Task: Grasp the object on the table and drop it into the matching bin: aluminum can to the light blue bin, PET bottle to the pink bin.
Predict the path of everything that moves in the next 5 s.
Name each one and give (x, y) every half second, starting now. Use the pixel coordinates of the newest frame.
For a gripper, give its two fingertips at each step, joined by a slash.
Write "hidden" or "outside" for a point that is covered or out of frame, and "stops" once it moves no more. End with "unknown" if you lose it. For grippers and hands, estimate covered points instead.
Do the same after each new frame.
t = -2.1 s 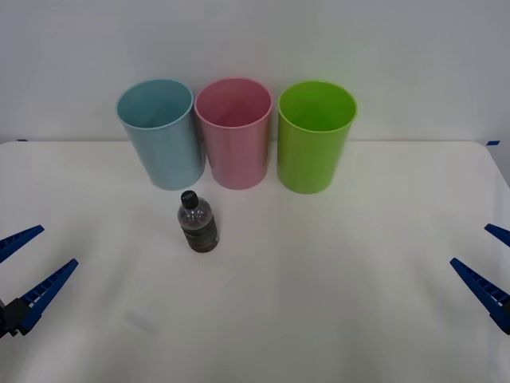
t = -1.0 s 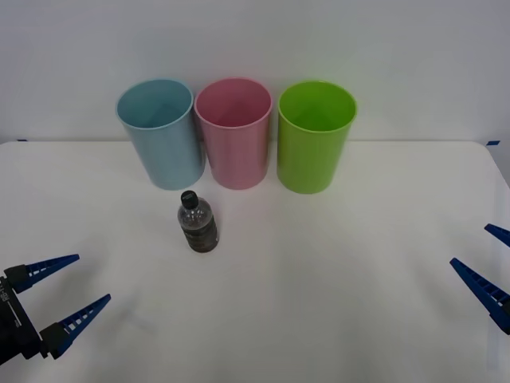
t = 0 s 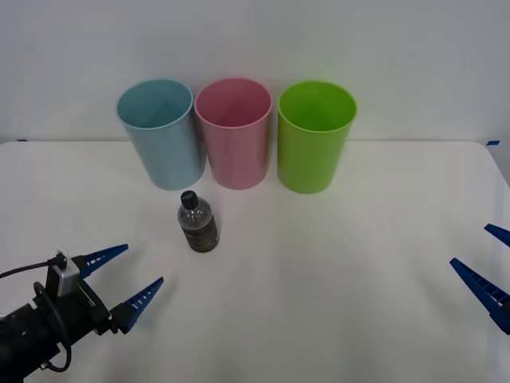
dark PET bottle with black cap: (198, 223) (198, 223) (198, 223) (198, 223) (198, 223) (198, 223) (197, 224) (191, 224) (175, 225) (157, 207) (154, 151)
robot's left gripper: (160, 280)/(127, 249) (179, 265)/(146, 238) (196, 253)/(163, 228) (215, 243)/(181, 221) (223, 236)/(189, 215) (225, 231)/(190, 211) (218, 227)/(197, 215) (205, 223)/(198, 219) (190, 223)/(183, 218) (174, 206)/(166, 201) (175, 152)/(166, 148)

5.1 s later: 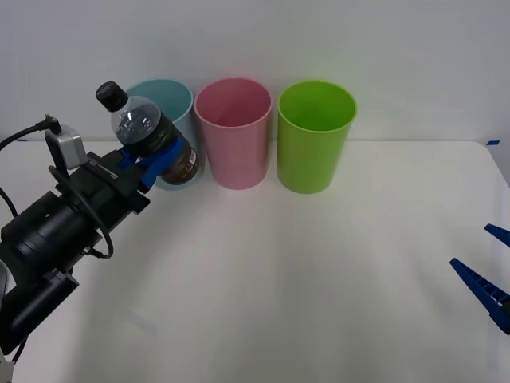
dark PET bottle with black cap: (153, 136) (161, 95) (182, 61) (207, 63) (222, 109) (233, 134) (237, 135) stops
robot's left gripper: (174, 137)/(166, 133) (176, 93)/(168, 90) (201, 60)/(193, 58) (221, 51)/(213, 48) (230, 51)/(209, 46) (241, 51)/(201, 42) (234, 63)/(196, 54) (210, 85)/(175, 73) (189, 134)/(158, 115) (164, 193)/(137, 166) (136, 232)/(109, 198)

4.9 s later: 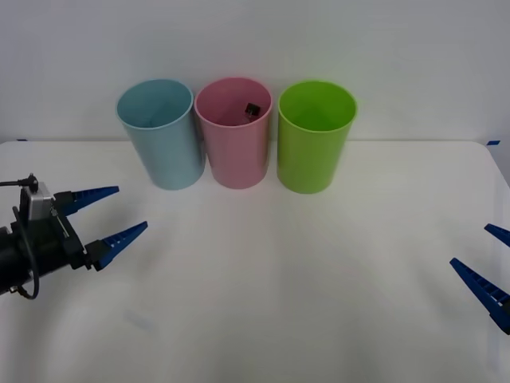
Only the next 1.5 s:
robot's left gripper: (144, 224)/(118, 192) (110, 250)/(82, 214) (81, 262)/(51, 226) (76, 267)/(45, 233)

